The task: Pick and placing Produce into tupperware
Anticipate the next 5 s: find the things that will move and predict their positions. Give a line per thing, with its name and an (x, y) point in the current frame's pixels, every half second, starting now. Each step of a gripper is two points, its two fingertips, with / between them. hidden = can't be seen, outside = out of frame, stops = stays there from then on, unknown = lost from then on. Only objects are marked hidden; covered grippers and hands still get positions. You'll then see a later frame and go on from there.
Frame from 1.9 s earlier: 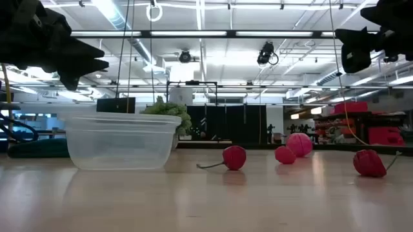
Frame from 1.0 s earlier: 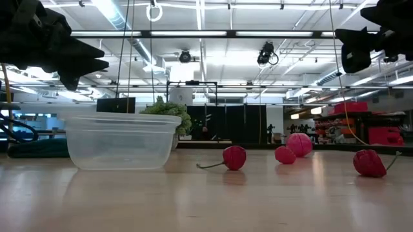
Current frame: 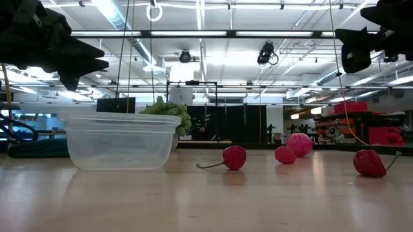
red cherry with stem: (370, 164) (370, 164) (370, 164) (370, 164) (370, 164) (370, 164) (370, 164) (370, 164) (370, 164) (370, 164) (351, 162)
robot's left gripper: (107, 64)/(104, 55) (108, 60)/(104, 49) (109, 60)/(105, 51) (109, 46)/(106, 36) (108, 35)/(105, 24) (108, 30)/(104, 21) (109, 36)/(105, 26) stops
robot's right gripper: (362, 12)/(335, 33) (362, 12)/(335, 33) outside outside (401, 56)/(387, 93) (401, 66)/(377, 101) (344, 50)/(317, 71) (386, 93)/(346, 108) (408, 161)/(362, 163) (404, 162)/(369, 165) (379, 155)/(375, 155)

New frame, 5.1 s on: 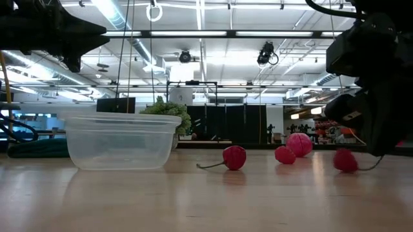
red cherry with stem: (347, 161) (234, 79) (137, 71) (114, 115) (122, 128) (129, 141) (136, 151) stops
pink dragon fruit: (299, 145) (299, 145) (299, 145) (299, 145) (298, 145) (296, 145) (301, 145) (328, 145) (339, 145) (339, 145) (349, 145)
robot's right gripper: (377, 154)/(376, 154) (256, 76)/(256, 76) (162, 69)/(162, 69) (140, 102)/(140, 102) (176, 89)/(180, 89) (281, 105)/(286, 100) (289, 135)/(303, 133) (282, 138)/(296, 136) (318, 132)/(315, 126) (331, 130)/(322, 125) (355, 150)/(342, 143)

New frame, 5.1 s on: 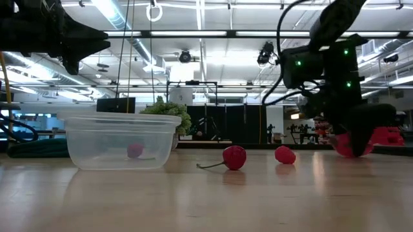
pink dragon fruit: (352, 145) (341, 142) (307, 124) (200, 55) (133, 85) (120, 131) (117, 140) stops
robot's left gripper: (109, 42)/(108, 35) (109, 42)/(108, 35) (109, 42)/(108, 35) (109, 39)/(107, 31) (108, 28)/(106, 20) (108, 28)/(106, 20) (111, 39)/(108, 31) (106, 31)/(102, 25) (82, 104)/(77, 103) (69, 150)/(62, 154) (77, 148)/(72, 153)
robot's right gripper: (359, 156)/(345, 147) (352, 154)/(342, 148) (297, 129)/(299, 127) (180, 24)/(181, 42) (118, 90)/(127, 103) (111, 113)/(119, 122) (137, 17)/(142, 41) outside/(223, 11) (233, 19)/(235, 31) (245, 43)/(245, 52) (245, 44)/(245, 52)

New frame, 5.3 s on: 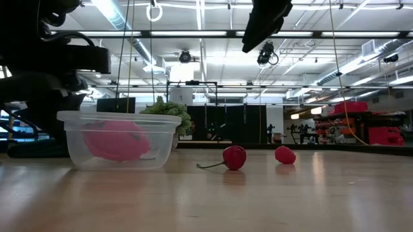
clear plastic tupperware: (120, 141) (120, 141) (120, 141) (120, 141) (120, 141) (106, 141) (95, 140) stops
red cherry with stem: (136, 151) (136, 151) (136, 151) (136, 151) (136, 151) (122, 150) (110, 150) stops
pink dragon fruit: (117, 140) (117, 140) (117, 140) (117, 140) (117, 140) (101, 141) (86, 141) (83, 142) (89, 142) stops
dark cherry with stem: hidden hidden (85, 113) hidden hidden hidden hidden (72, 153) stops
robot's left gripper: (84, 144)/(81, 149) (89, 144)/(87, 148) (80, 134)/(80, 134) (124, 58)/(124, 58) (112, 114)/(112, 114) (65, 115)/(57, 114) (20, 75)/(10, 71) outside outside outside outside
robot's right gripper: (244, 43)/(244, 52) (244, 43)/(244, 52) (244, 43)/(244, 52) (243, 44)/(244, 52) (239, 41)/(242, 50) (240, 41)/(241, 50) (240, 42)/(240, 49) (237, 43)/(238, 48) (235, 41)/(236, 47) stops

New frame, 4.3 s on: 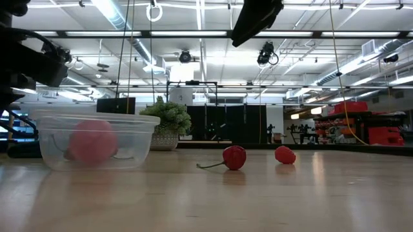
red cherry with stem: hidden hidden hidden hidden (69, 107) (111, 136) (117, 150) stops
robot's left gripper: outside outside outside (7, 141)/(7, 141) (120, 67)/(120, 67) (131, 109)/(133, 110) (157, 92)/(160, 94) (162, 95)/(164, 97) stops
robot's right gripper: (232, 40)/(234, 46) (232, 40)/(234, 46) (232, 40)/(234, 46) (232, 40)/(234, 46) (231, 39)/(234, 45) (251, 40)/(247, 51) (269, 95)/(263, 98) (277, 135)/(277, 136) (278, 139)/(279, 142) (274, 145)/(276, 146) (276, 170)/(280, 166)

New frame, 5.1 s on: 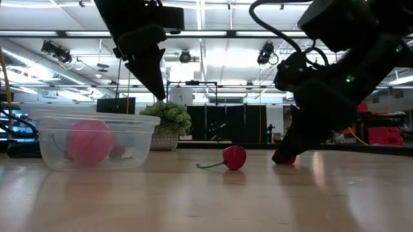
pink dragon fruit: (90, 142) (90, 142) (90, 142) (90, 142) (90, 142) (90, 142) (90, 142) (90, 142) (90, 142) (88, 142) (80, 142)
red raspberry: (285, 155) (295, 155) (301, 156) (301, 156) (302, 155) (290, 146) (259, 121) (197, 68) (139, 54) (115, 102) (118, 150)
robot's left gripper: (162, 95)/(165, 97) (159, 91)/(161, 93) (151, 70)/(153, 70) (150, 70)/(152, 69) (150, 70)/(152, 70) (150, 70)/(151, 70) (147, 53)/(148, 52) (134, 17)/(135, 15) (135, 23)/(136, 21) stops
robot's right gripper: (276, 170)/(280, 167) (274, 144)/(276, 146) (280, 144)/(280, 147) (305, 160)/(305, 161) (300, 164)/(302, 163) (298, 163)/(300, 162) (280, 153)/(283, 154) (195, 45)/(198, 55) (108, 78)/(114, 83) (107, 89)/(116, 95) (158, 76)/(163, 85)

